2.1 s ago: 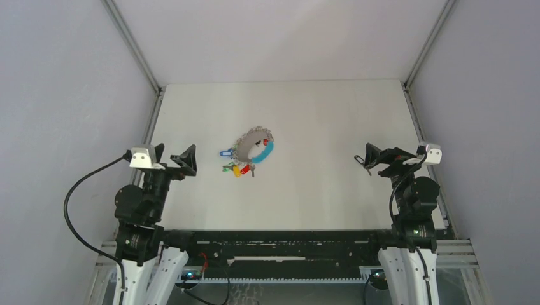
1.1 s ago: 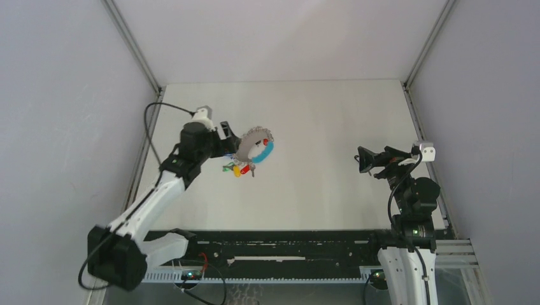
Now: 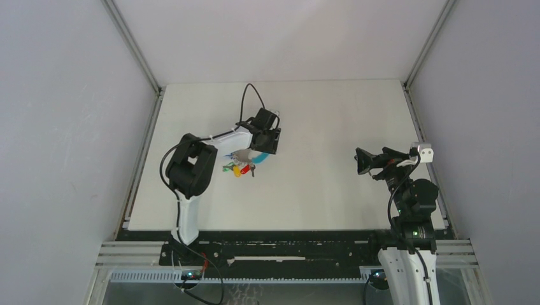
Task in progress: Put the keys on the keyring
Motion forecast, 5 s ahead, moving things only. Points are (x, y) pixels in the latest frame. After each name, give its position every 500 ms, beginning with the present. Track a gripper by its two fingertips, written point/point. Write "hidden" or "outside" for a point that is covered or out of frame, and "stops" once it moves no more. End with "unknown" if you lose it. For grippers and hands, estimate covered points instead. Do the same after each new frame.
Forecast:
large keyring with blue handle and coloured tags: (252, 148) (254, 162) (252, 172) (251, 179) stops
robot's left gripper: (265, 151)/(275, 152) (271, 182)/(275, 186) (246, 187)/(257, 193) (252, 172)/(265, 173) (251, 175)/(261, 175) (254, 174)/(263, 173) (255, 174)/(263, 173) (255, 173)/(263, 173) (253, 172)/(261, 172) (253, 178)/(261, 178) (253, 181)/(261, 180)
robot's right gripper: (358, 148)/(383, 147) (355, 149)/(380, 147) (340, 152)/(361, 148) (305, 169)/(321, 160) (282, 184)/(286, 176) (268, 185)/(270, 180) (272, 182)/(273, 177) (272, 179)/(273, 179) (277, 172)/(277, 171) (279, 180)/(282, 176) (276, 178)/(280, 176)

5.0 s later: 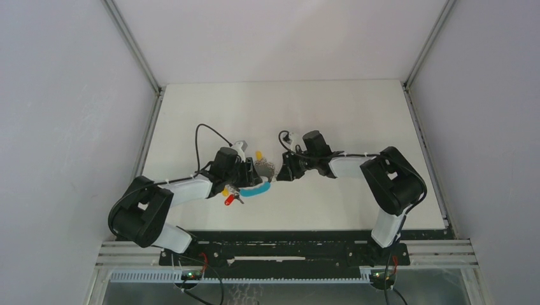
robot's left gripper: (253, 181)/(261, 180) (254, 181)/(261, 180) (255, 181)/(262, 180) (257, 180)/(264, 180) (257, 180)/(264, 179) (251, 178)/(258, 177) (251, 179)/(257, 178) (252, 181)/(258, 180) (262, 171)/(269, 173) (267, 171)/(272, 174) (265, 161)/(272, 172)
robot's right gripper: (276, 178)/(280, 176) (272, 180)/(275, 178) (271, 178)/(273, 177) (268, 175)/(270, 174) (268, 175)/(273, 173) (262, 173)/(266, 170) (265, 174)/(269, 171) (275, 176)/(276, 176) (277, 173)/(277, 172) stops

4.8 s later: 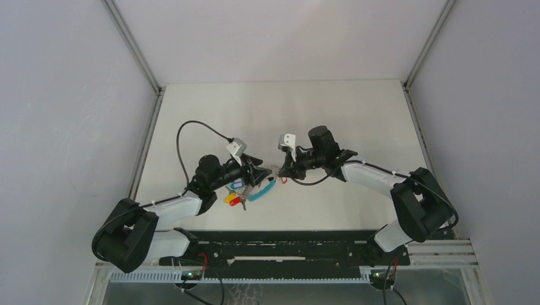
large keyring with blue handle and coloured tags: (256, 184) (258, 186) (261, 188) (261, 188) (262, 189) (262, 189) (262, 189) (265, 187) stops
robot's left gripper: (263, 162)/(271, 170) (267, 160)/(270, 166) (273, 166)/(274, 172) (277, 167)/(278, 172) (279, 172)/(280, 175) (280, 173)/(280, 175) (281, 173)/(281, 173) (283, 167)/(283, 167) (281, 165)/(281, 165) stops
robot's right gripper: (278, 174)/(278, 174) (282, 176)/(282, 176) (282, 174)/(282, 173) (282, 174)/(282, 174) (282, 175)/(282, 175) (282, 176)/(282, 176) (282, 176)/(282, 176) (287, 175)/(287, 171) (291, 168)/(292, 164) (287, 164)/(288, 159) (281, 174)/(283, 167)

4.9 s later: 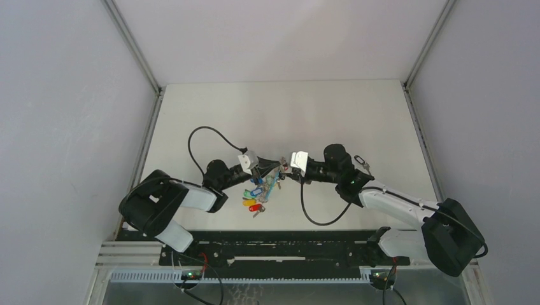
key with black tag: (362, 163) hidden (362, 163) hidden hidden hidden hidden (362, 163) (355, 164) (335, 170) (323, 178)
robot's right gripper: (281, 173)/(282, 166) (291, 164)/(293, 157) (285, 167)/(285, 162) (284, 165)/(284, 165) (284, 169)/(284, 169) (284, 169)/(284, 167) (316, 142)/(327, 136) (359, 152)/(370, 156) (362, 161)/(369, 163) (335, 166)/(337, 166) (322, 172)/(323, 171)

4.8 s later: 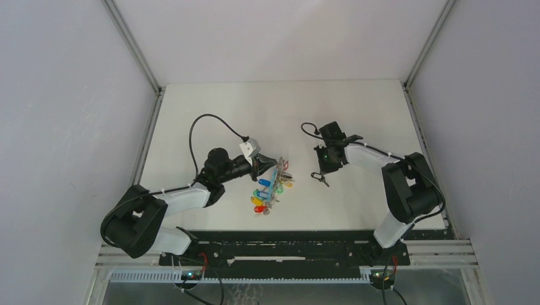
key with black tag: (320, 178) (330, 179) (330, 187) (324, 182) (321, 179) (321, 179) (320, 179) (318, 175) (321, 181) (323, 185) (323, 186)
robot's right gripper: (322, 172)/(323, 172) (331, 173)/(331, 173) (327, 179)/(328, 178) (312, 170)/(317, 167) (317, 172)/(323, 169) (315, 170)/(318, 169) (315, 172)/(318, 172) (317, 171)/(318, 171) (317, 175)/(317, 175) (319, 183)/(319, 183) (315, 177)/(319, 174)

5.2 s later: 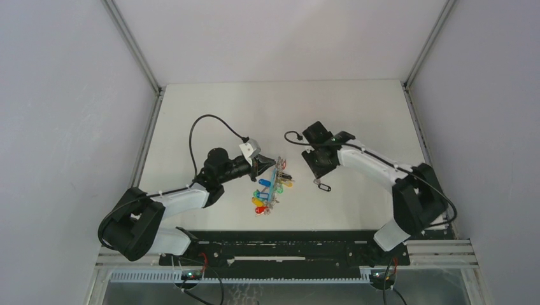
robot's right gripper: (316, 177)/(322, 173) (315, 184)/(322, 180) (319, 185)/(324, 183) (316, 183)/(320, 181) (316, 181)/(319, 180) (316, 182)/(319, 181) (317, 183)/(320, 183) (317, 183)/(318, 182) (318, 183)/(319, 183) (309, 175)/(309, 175) (307, 183)/(308, 182)

